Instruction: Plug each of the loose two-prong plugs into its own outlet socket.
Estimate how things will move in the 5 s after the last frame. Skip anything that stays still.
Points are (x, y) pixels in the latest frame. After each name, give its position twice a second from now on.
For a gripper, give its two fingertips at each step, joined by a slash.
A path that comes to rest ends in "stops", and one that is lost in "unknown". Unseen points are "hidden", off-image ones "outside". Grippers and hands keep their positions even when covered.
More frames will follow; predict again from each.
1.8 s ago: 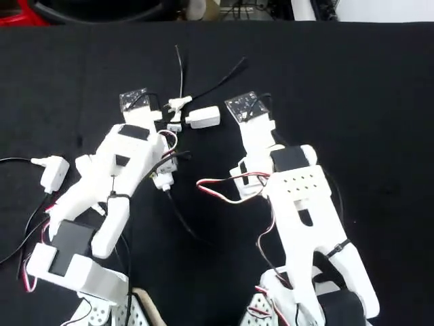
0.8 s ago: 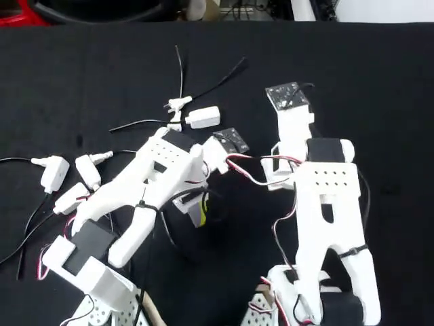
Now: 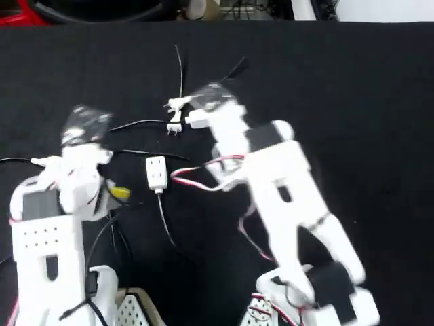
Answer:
white two-prong plug with black cord: (179, 103) hidden hidden hidden hidden hidden hidden hidden hidden (250, 213) (250, 213)
white two-prong plug with black cord: (175, 123) hidden (175, 123) (175, 123) (173, 128) (172, 132) stops
left gripper: (130, 194)/(112, 200) (111, 192)/(94, 193) (111, 195)/(88, 192) (114, 195)/(85, 191) (115, 195)/(85, 190) (118, 196)/(87, 190) (124, 198)/(93, 191) (130, 200)/(98, 191) stops
right gripper: (224, 158)/(241, 149) (186, 126)/(207, 123) (174, 103)/(196, 110) (181, 100)/(193, 107) (186, 102)/(197, 106) (184, 107)/(195, 108) (194, 134)/(205, 132) (238, 185)/(248, 181) (250, 210)/(260, 204) (245, 211)/(254, 205) (242, 209)/(253, 203)

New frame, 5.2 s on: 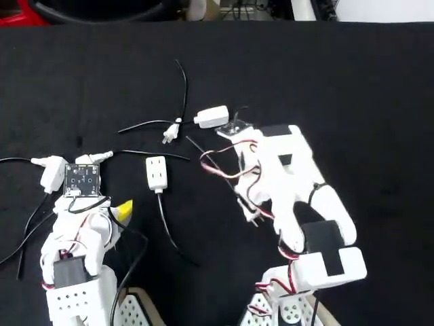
white outlet socket with black cord: (157, 174) (157, 174) (157, 174) (157, 174) (157, 174) (156, 174) (154, 175) (150, 178) (157, 189) (168, 201) (171, 206)
white two-prong plug with black cord: (250, 213) (249, 216) (250, 217) (251, 216) hidden hidden hidden hidden (256, 153) (254, 152) (218, 151)
left gripper: (132, 200)/(100, 192) (133, 201)/(100, 192) (133, 201)/(100, 192) (138, 197)/(101, 187) (149, 187)/(102, 177) (156, 178)/(116, 172) (163, 169)/(133, 169) (163, 171)/(141, 169) (170, 191)/(154, 178) (184, 206)/(168, 190) (179, 213)/(164, 197)
right gripper: (241, 209)/(254, 203) (240, 210)/(254, 205) (241, 211)/(254, 206) (246, 200)/(257, 196) (252, 174)/(263, 171) (252, 166)/(264, 164) (251, 163)/(262, 161) (251, 161)/(262, 159) (251, 158)/(262, 157) (248, 156)/(259, 156) (212, 156)/(224, 154)

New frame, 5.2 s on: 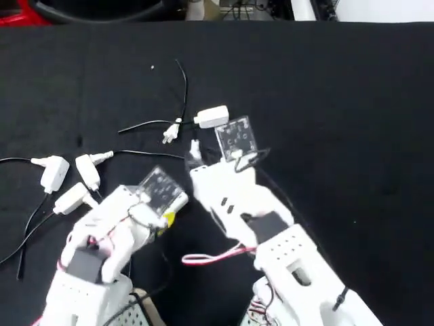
white outlet socket with black cord: (172, 206) (165, 206) (164, 204) (163, 203) stops
white two-prong plug with black cord: (195, 151) (180, 165) (178, 179) (177, 190) hidden hidden hidden hidden hidden hidden hidden
left gripper: (174, 215)/(160, 198) (174, 191)/(155, 186) (169, 184)/(147, 187) (162, 181)/(139, 190) (147, 197)/(128, 198) (132, 213)/(117, 206) (129, 216)/(115, 207) stops
right gripper: (189, 157)/(201, 153) (173, 169)/(186, 170) (171, 182)/(183, 183) (171, 191)/(181, 192) (176, 191)/(185, 188) (181, 190)/(189, 184) (180, 188)/(189, 181) (174, 190)/(182, 183) (170, 194)/(178, 186) stops

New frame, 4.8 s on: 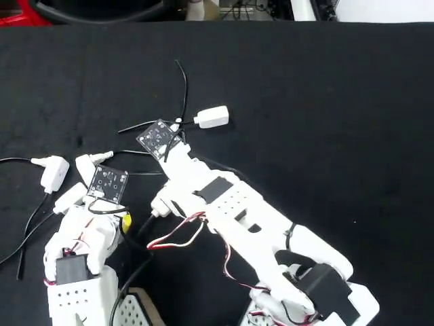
white outlet socket with black cord: (165, 200) (165, 200) (165, 200) (165, 200) (164, 202) (160, 210) (164, 216) (169, 217) stops
white two-prong plug with black cord: hidden hidden hidden hidden hidden hidden hidden (168, 162) (162, 179) (174, 186) hidden
left gripper: (130, 217)/(115, 207) (130, 217)/(115, 207) (130, 217)/(115, 207) (130, 217)/(115, 207) (130, 217)/(115, 207) (130, 217)/(115, 207) (129, 215)/(115, 206) (156, 204)/(139, 198) (154, 195)/(136, 194) (155, 190)/(135, 190) (133, 206)/(118, 200)
right gripper: (170, 194)/(178, 187) (173, 193)/(181, 186) (174, 192)/(182, 184) (171, 192)/(180, 184) (170, 193)/(178, 185) (167, 199)/(176, 193) (170, 199)/(180, 194) (163, 172)/(175, 173) (154, 182)/(166, 186) (167, 191)/(178, 190) (180, 204)/(190, 197)

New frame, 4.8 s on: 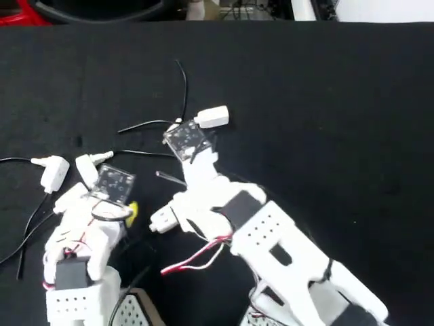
white outlet socket with black cord: (167, 217) (169, 217) (170, 218) (170, 218) (170, 219) (170, 219) (171, 219) hidden hidden (69, 175) (72, 173)
white two-prong plug with black cord: hidden hidden hidden hidden (167, 211) (167, 211) hidden hidden hidden (73, 156) (85, 155)
left gripper: (136, 203)/(120, 198) (129, 209)/(115, 203) (131, 216)/(118, 208) (146, 224)/(134, 211) (161, 232)/(150, 215) (173, 233)/(160, 213) (170, 227)/(155, 210) (133, 206)/(115, 198) (81, 182)/(61, 181) (92, 177)/(65, 179) (108, 194)/(79, 193)
right gripper: (181, 202)/(191, 195) (178, 208)/(189, 201) (185, 208)/(198, 200) (207, 197)/(225, 188) (230, 186)/(252, 177) (241, 183)/(263, 173) (242, 186)/(263, 177) (245, 185)/(266, 176) (242, 175)/(263, 166) (219, 138)/(240, 126) (207, 131)/(220, 112)

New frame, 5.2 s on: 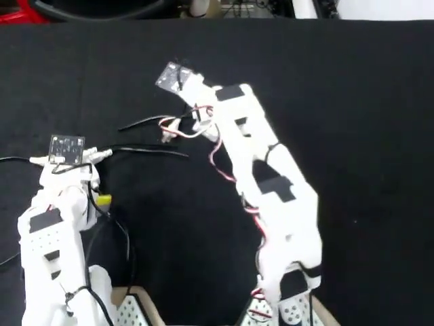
white outlet socket with black cord: hidden hidden hidden (202, 165) (184, 214) (185, 214) (184, 212) stops
left gripper: (111, 198)/(81, 196) (112, 199)/(81, 196) (114, 199)/(83, 196) (115, 204)/(84, 200) (115, 218)/(83, 211) (106, 234)/(79, 224) (102, 242)/(77, 230) (107, 239)/(80, 229) (115, 235)/(87, 226) stops
right gripper: (207, 129)/(218, 109) (207, 125)/(215, 107) (206, 144)/(212, 125) (199, 175)/(203, 156) (184, 223)/(184, 204) (185, 224)/(185, 203) (181, 196)/(191, 181) (172, 146)/(196, 145) (168, 128)/(188, 135) (167, 131)/(181, 138) (165, 137)/(176, 142)

